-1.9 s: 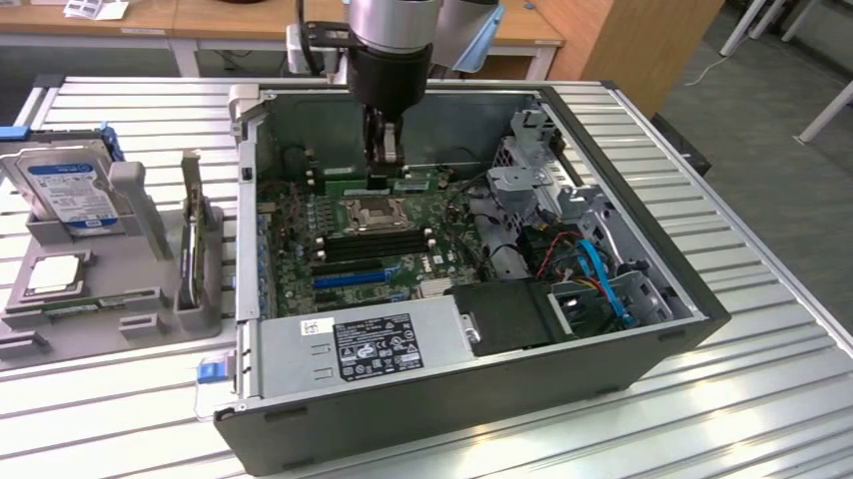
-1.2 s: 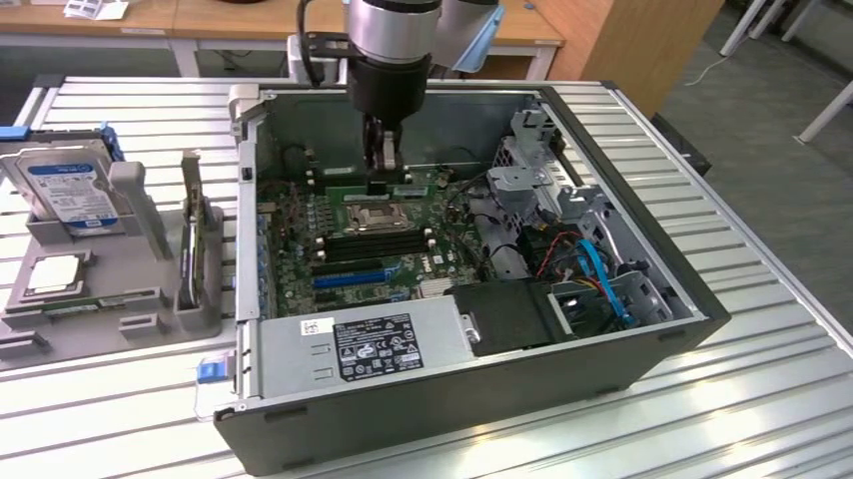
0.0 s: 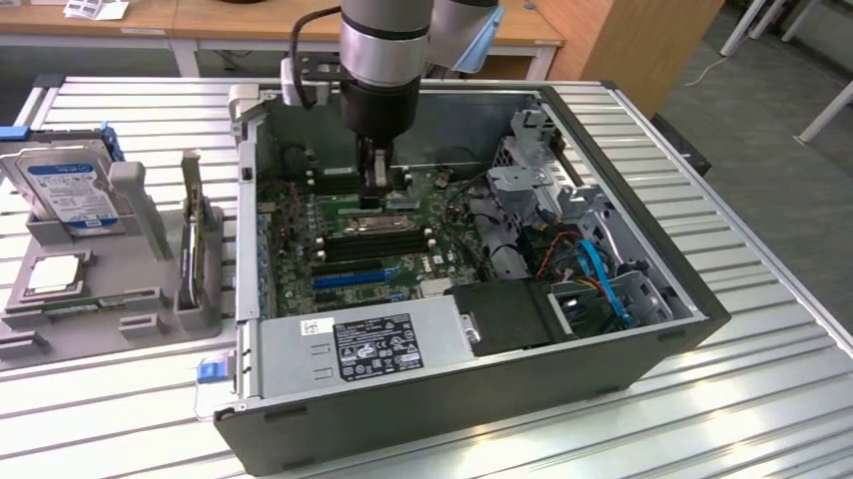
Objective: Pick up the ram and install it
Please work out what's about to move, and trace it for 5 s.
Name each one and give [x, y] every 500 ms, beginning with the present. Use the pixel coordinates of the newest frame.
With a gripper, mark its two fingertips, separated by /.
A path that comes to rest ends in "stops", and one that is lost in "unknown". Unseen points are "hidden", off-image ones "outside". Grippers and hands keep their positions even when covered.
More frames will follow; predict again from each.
green RAM stick: [371, 209] [370, 214] [369, 219] [369, 224] [369, 224] [369, 225] [371, 227] [374, 230] stops
gripper: [368, 204]/[368, 205] [367, 209]/[367, 210] [367, 214]/[367, 215] [366, 219]/[366, 220] [366, 220]/[366, 221] [366, 220]/[366, 221] [367, 222]/[367, 223] [372, 223]/[372, 224] stops

